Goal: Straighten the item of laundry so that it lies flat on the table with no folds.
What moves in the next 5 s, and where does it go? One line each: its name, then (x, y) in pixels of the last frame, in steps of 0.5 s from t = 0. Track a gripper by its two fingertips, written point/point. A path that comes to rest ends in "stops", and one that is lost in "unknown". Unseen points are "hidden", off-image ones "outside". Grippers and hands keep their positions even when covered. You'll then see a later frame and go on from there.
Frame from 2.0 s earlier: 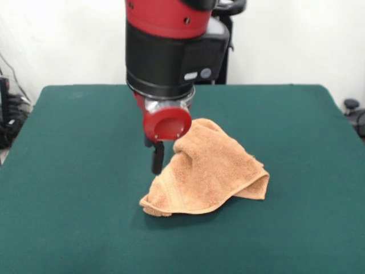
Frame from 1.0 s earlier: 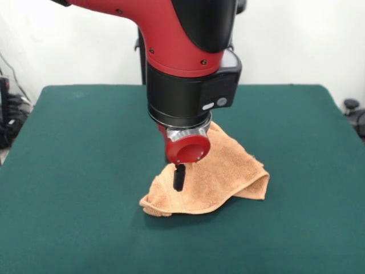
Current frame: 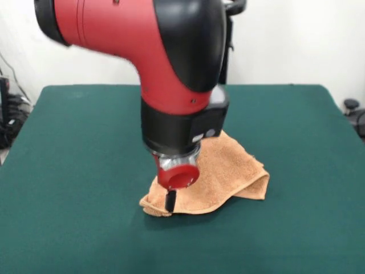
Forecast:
orange towel: (204, 171) (204, 172) (204, 173) (204, 174) (203, 175) (203, 176) (203, 176) (208, 172) (226, 163) (249, 159) (278, 153)
gripper: (167, 209)/(161, 189) (155, 229)/(150, 209) (154, 232)/(150, 212) (154, 235)/(149, 215) (154, 236)/(149, 217) (152, 227)/(152, 227) (152, 227)/(152, 227) (158, 217)/(158, 217) (203, 187)/(203, 187) (257, 146)/(257, 146) (311, 104)/(311, 104)

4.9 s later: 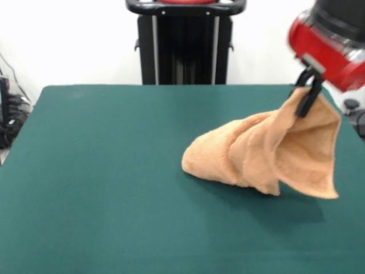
orange towel: (267, 151) (302, 158) (329, 160) (336, 146) (274, 130) (195, 112) (192, 98) (273, 81) (321, 91) (333, 97) (312, 71)
gripper: (297, 114)/(297, 114) (362, 69)/(362, 69) outside outside (303, 19)/(303, 19) outside outside outside outside outside outside

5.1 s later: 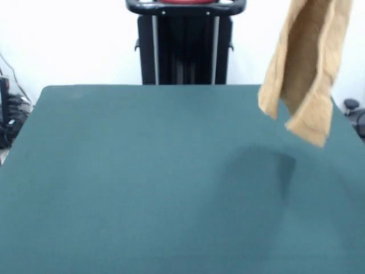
orange towel: (305, 63) (312, 27) (341, 9) (322, 10) (289, 18) (288, 23) (282, 30) (267, 34) (248, 50) (226, 61) (215, 71)

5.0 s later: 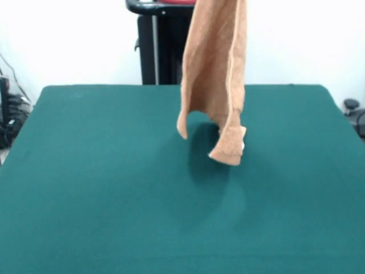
orange towel: (214, 72) (202, 98) (178, 130) (177, 147) (176, 156) (170, 165) (154, 186) (134, 208) (128, 217) stops
gripper: outside (203, 15)/(203, 15) (155, 75)/(155, 75) (138, 118)/(138, 118) (136, 147)/(136, 147) (125, 196)/(125, 196) (106, 243)/(106, 243) outside outside outside outside

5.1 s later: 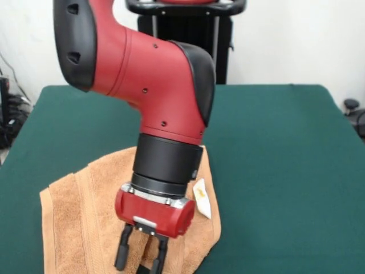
gripper: outside (130, 270)/(110, 257) (128, 205)/(114, 188) (127, 186)/(114, 169) (130, 187)/(116, 171) (134, 189)/(121, 172) (134, 189)/(121, 172) (134, 188)/(121, 172) (172, 185)/(157, 168) (224, 174)/(205, 158) (200, 173)/(184, 157)

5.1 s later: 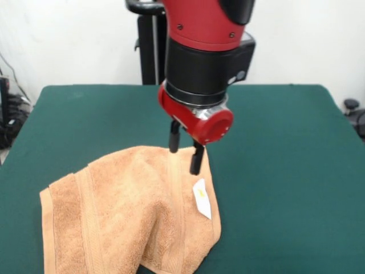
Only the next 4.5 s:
gripper: (192, 173)/(177, 156) (178, 172)/(163, 155) (167, 170)/(153, 153) (151, 169)/(138, 151) (127, 167)/(116, 149) (126, 166)/(115, 148) (135, 166)/(124, 149) (148, 167)/(135, 149) (164, 168)/(151, 150) (165, 168)/(152, 150)

